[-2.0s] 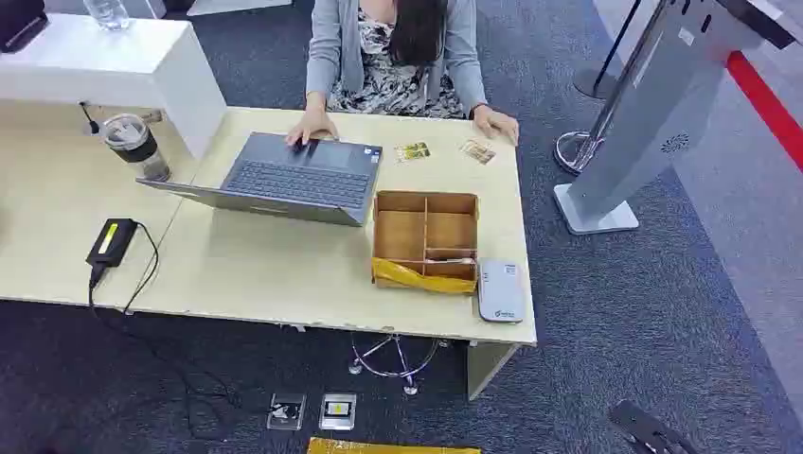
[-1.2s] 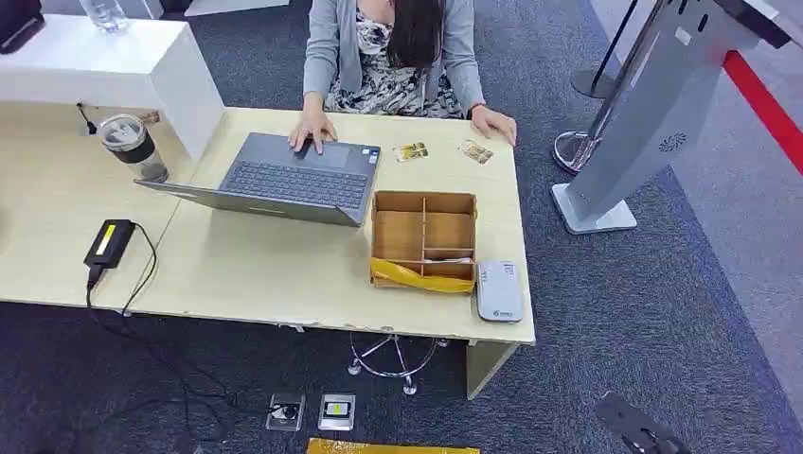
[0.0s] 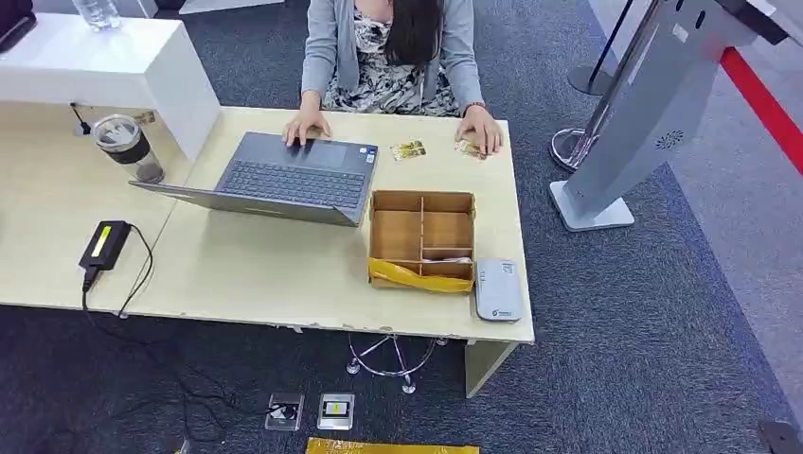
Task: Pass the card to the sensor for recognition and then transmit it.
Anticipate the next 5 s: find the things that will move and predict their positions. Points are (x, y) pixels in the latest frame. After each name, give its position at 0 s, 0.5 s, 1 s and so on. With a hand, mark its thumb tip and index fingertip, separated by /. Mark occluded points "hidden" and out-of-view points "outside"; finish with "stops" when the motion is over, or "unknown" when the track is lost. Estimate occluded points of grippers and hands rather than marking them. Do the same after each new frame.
human hand on the left: (330, 135)/(304, 145) (335, 134)/(316, 147) (340, 132)/(329, 148) (337, 127)/(323, 142) (334, 122)/(317, 135) (331, 118)/(312, 131) (330, 118)/(311, 132) (329, 117)/(311, 131) (328, 119)/(312, 132) stops
human hand on the right: (457, 139)/(483, 153) (457, 140)/(484, 155) (457, 140)/(484, 157) (487, 160)/(500, 176) (517, 179)/(516, 195) (540, 194)/(528, 210) (538, 190)/(526, 207) (450, 155)/(442, 168) (415, 153)/(418, 163) stops
robot hand: outside outside outside outside outside (551, 188)/(574, 151) (548, 186)/(563, 161) (540, 198)/(552, 183) (527, 250)/(539, 235) (519, 270)/(529, 257) (521, 271)/(528, 258)

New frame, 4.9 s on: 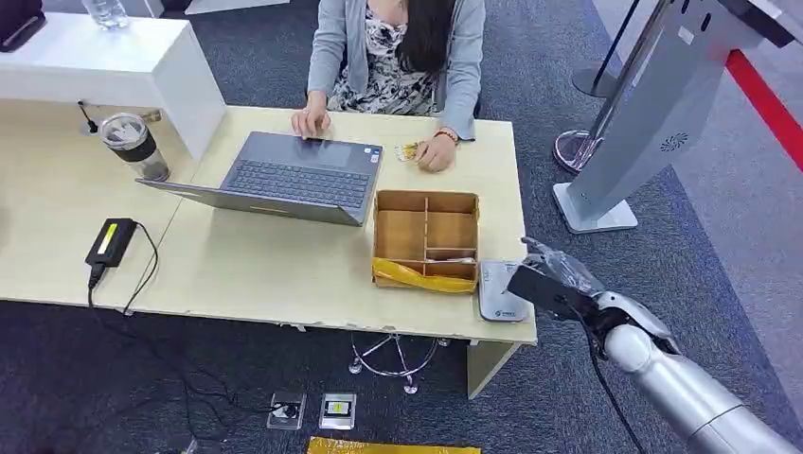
yellow patterned card: hidden (522, 282) (517, 289) (514, 290) (519, 275) hidden hidden hidden hidden (447, 162) (447, 162)
human hand on the right: (417, 154)/(419, 166) (419, 157)/(423, 168) (418, 156)/(422, 168) (418, 155)/(422, 168) (419, 155)/(423, 168) (426, 152)/(431, 164) (434, 141)/(444, 151) (441, 142)/(456, 150) (448, 145)/(467, 152) (437, 149)/(453, 152) (429, 149)/(442, 154)
robot hand: (519, 270)/(527, 257) (527, 278)/(534, 261) (523, 286)/(530, 267) (522, 285)/(528, 267) (533, 245)/(537, 227) (541, 145)/(549, 131) (468, 143)/(472, 126) (471, 150)/(476, 128) (493, 158)/(499, 131) (530, 182)/(539, 153) (538, 232)/(549, 184)

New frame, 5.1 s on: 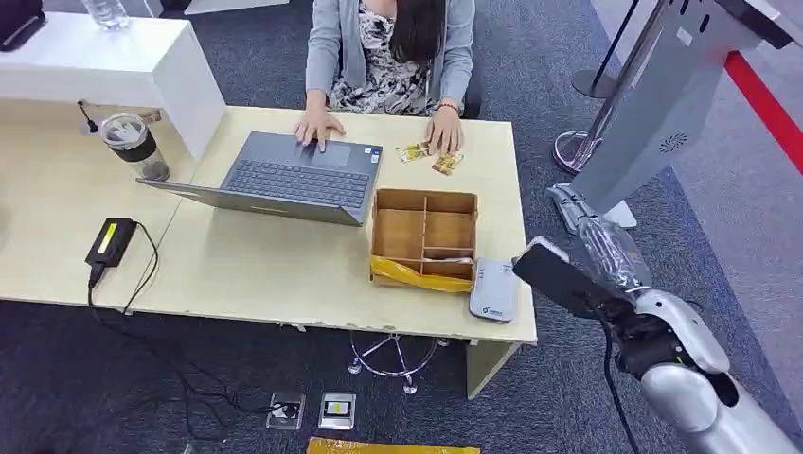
human hand on the left: (344, 133)/(321, 151) (341, 135)/(315, 151) (341, 135)/(318, 149) (341, 135)/(321, 148) (340, 135)/(318, 147) (339, 135)/(315, 146) (338, 135)/(311, 145) stops
robot hand: (537, 242)/(548, 189) (489, 270)/(518, 206) (466, 270)/(486, 203) (443, 271)/(453, 201) (442, 276)/(452, 209) (440, 282)/(451, 217) (439, 287)/(450, 225) (437, 286)/(446, 221) stops

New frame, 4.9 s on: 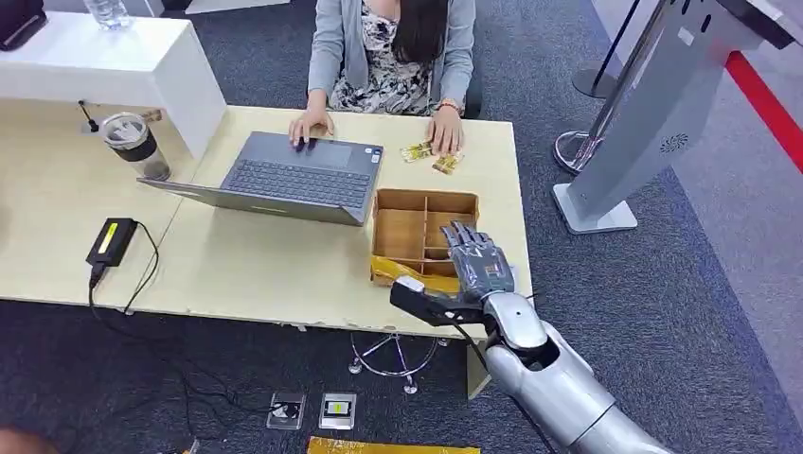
robot hand: (434, 287)/(443, 228) (430, 277)/(438, 217) (436, 276)/(445, 216) (438, 276)/(446, 215) (438, 275)/(446, 213) (438, 276)/(446, 215) (437, 285)/(443, 224) (435, 287)/(440, 226) (435, 280)/(436, 235) (439, 264)/(437, 246) (439, 260)/(434, 249)

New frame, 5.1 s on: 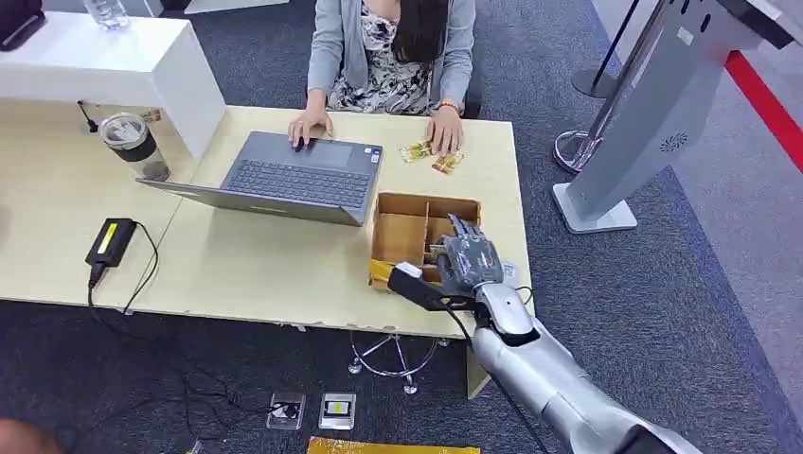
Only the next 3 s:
divided cardboard box: (425, 246) (424, 227) stops
pale printed card: (445, 255) hidden hidden hidden hidden hidden (438, 154)
human hand on the right: (427, 142)/(433, 153) (427, 142)/(433, 153) (440, 132)/(447, 150) (454, 123)/(462, 147) (460, 144)/(468, 155) (464, 138)/(472, 152) (444, 153)/(450, 164)
robot hand: (439, 260)/(433, 250) (438, 229)/(430, 221) (451, 204)/(444, 194) (464, 179)/(458, 167) (464, 163)/(458, 152) (443, 181)/(450, 123) (512, 149)/(524, 92)

